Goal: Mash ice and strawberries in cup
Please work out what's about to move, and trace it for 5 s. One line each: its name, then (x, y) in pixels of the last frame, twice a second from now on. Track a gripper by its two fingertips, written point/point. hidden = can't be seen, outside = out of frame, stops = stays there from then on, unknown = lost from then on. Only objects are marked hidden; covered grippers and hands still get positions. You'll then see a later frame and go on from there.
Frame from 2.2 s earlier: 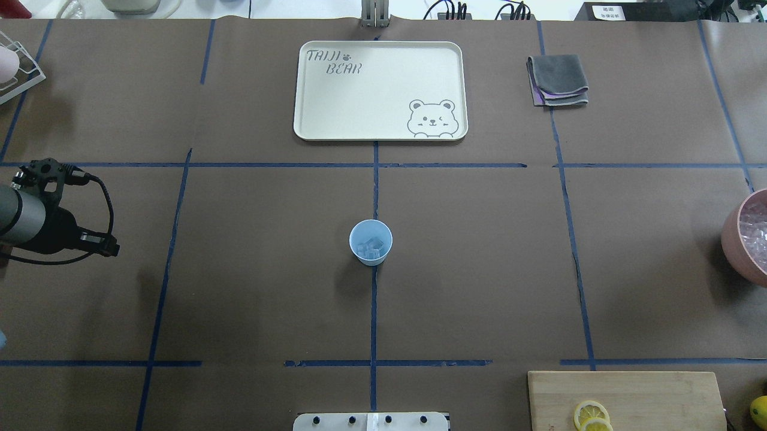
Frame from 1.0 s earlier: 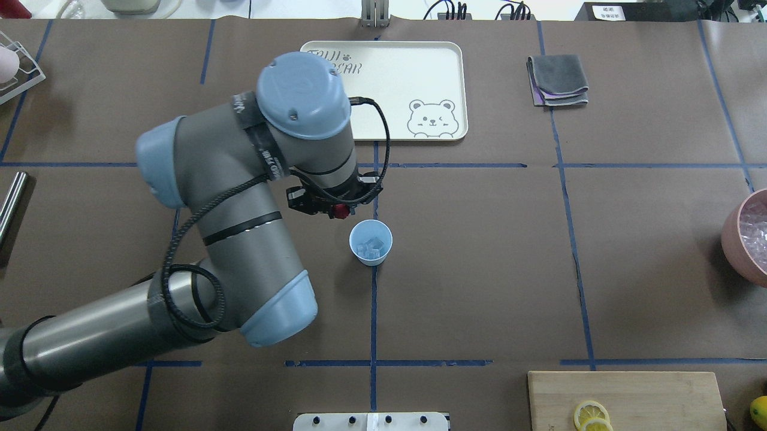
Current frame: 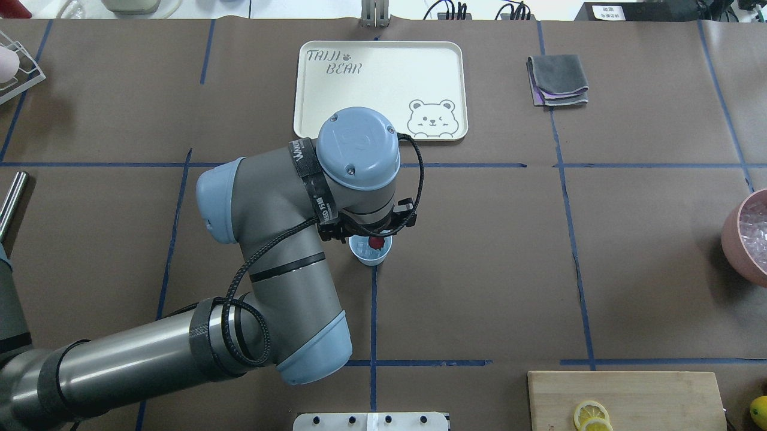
robot's left gripper: (347, 238)/(389, 231) (261, 223)/(313, 224) (72, 155)/(123, 167) outside outside outside outside/(18, 202) outside/(29, 194) outside/(27, 196) outside/(25, 198) outside/(26, 202)

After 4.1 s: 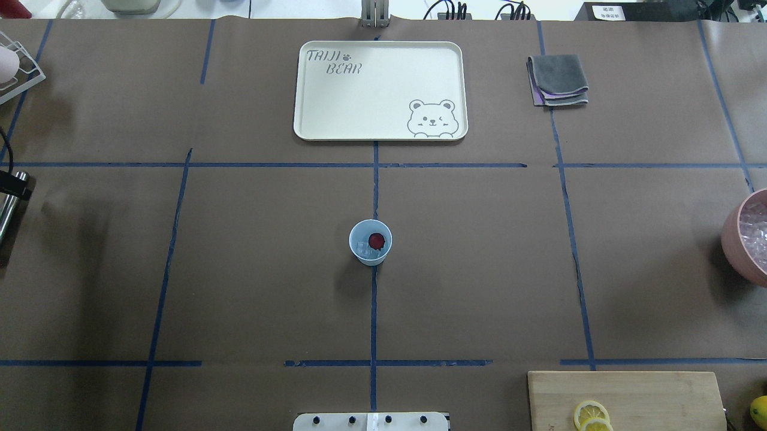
steel muddler with black tip: (7, 218) (7, 217) (7, 216) (16, 204) (58, 146) (124, 86) (229, 89) (307, 125) (345, 166) (367, 207) (370, 218)
robot's left gripper: outside/(27, 197) outside/(25, 199) outside/(26, 202) (14, 196)/(26, 197) (65, 131)/(75, 136) (133, 57)/(142, 66) (230, 45)/(236, 58) (335, 116)/(342, 132) (353, 147)/(360, 164) (372, 188)/(380, 203) (374, 200)/(383, 215)

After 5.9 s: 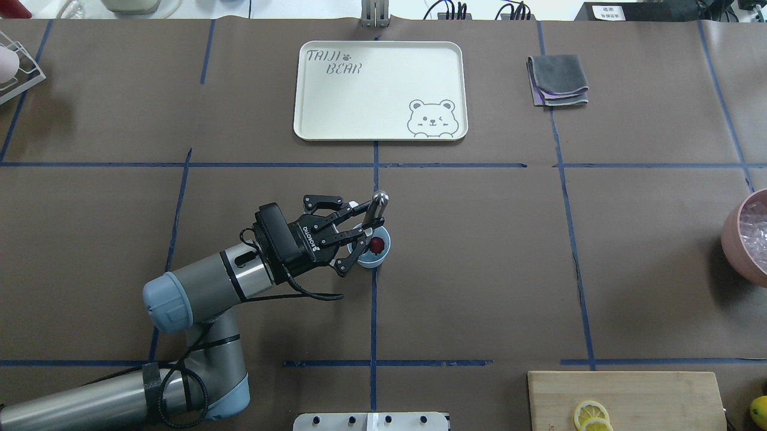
steel muddler with black tip: (372, 224) (378, 204) (346, 185) (290, 167) (149, 163) (35, 162) hidden hidden (0, 220) (0, 230) (2, 235)
robot's left gripper: (377, 205)/(385, 219) (384, 188)/(393, 203) (376, 164)/(386, 180) (292, 159)/(302, 174) (155, 139)/(167, 152) (25, 137)/(44, 142) outside outside/(5, 190) outside/(7, 204) (2, 214)/(16, 215) (0, 217)/(22, 219)

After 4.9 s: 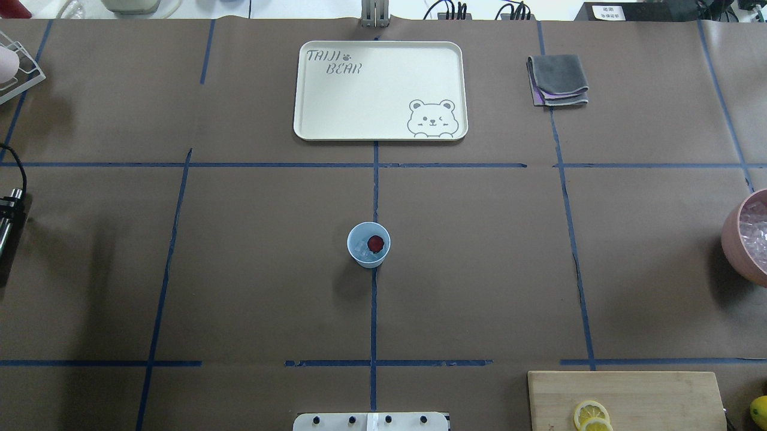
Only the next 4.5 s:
robot's left gripper: (2, 217)/(20, 219) outside/(30, 221) outside outside stops

